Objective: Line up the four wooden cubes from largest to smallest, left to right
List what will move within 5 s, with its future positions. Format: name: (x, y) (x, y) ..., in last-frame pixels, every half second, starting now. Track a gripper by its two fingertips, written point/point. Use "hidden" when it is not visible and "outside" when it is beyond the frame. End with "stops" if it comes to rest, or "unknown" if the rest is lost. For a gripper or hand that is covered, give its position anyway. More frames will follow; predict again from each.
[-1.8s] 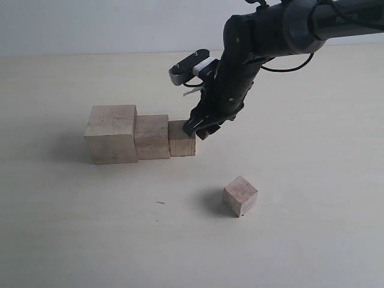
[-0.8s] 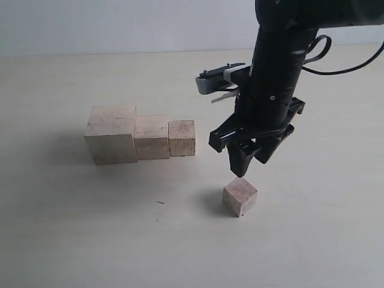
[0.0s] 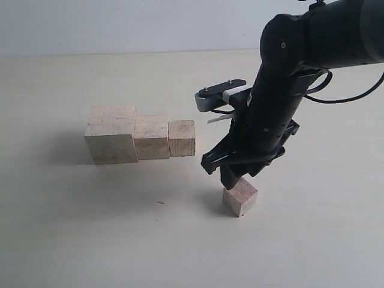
smallest wooden cube: (240, 196) (238, 199) (235, 202) (248, 172) (249, 138) (237, 131) (225, 135) (213, 139) (209, 139) stops
robot's right gripper: (224, 186)/(249, 174) (226, 192)/(251, 181) (224, 212)/(249, 198) (232, 198)/(254, 185) (261, 126)/(280, 116) (233, 143)/(234, 125) (218, 148)/(219, 130) (217, 154)/(217, 137) (214, 152)/(215, 135) (210, 150)/(213, 133) (208, 153)/(214, 129)

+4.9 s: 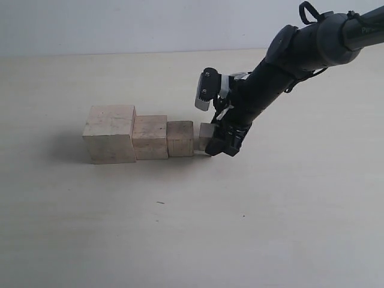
robot's right gripper: (209, 153)/(213, 131) (225, 128)/(234, 102) (233, 133)/(243, 108) (222, 135)/(235, 114) (220, 137)/(234, 117) (216, 137)/(230, 117) (232, 120)/(245, 102) (246, 28)/(246, 28) (312, 20)/(312, 20) outside outside

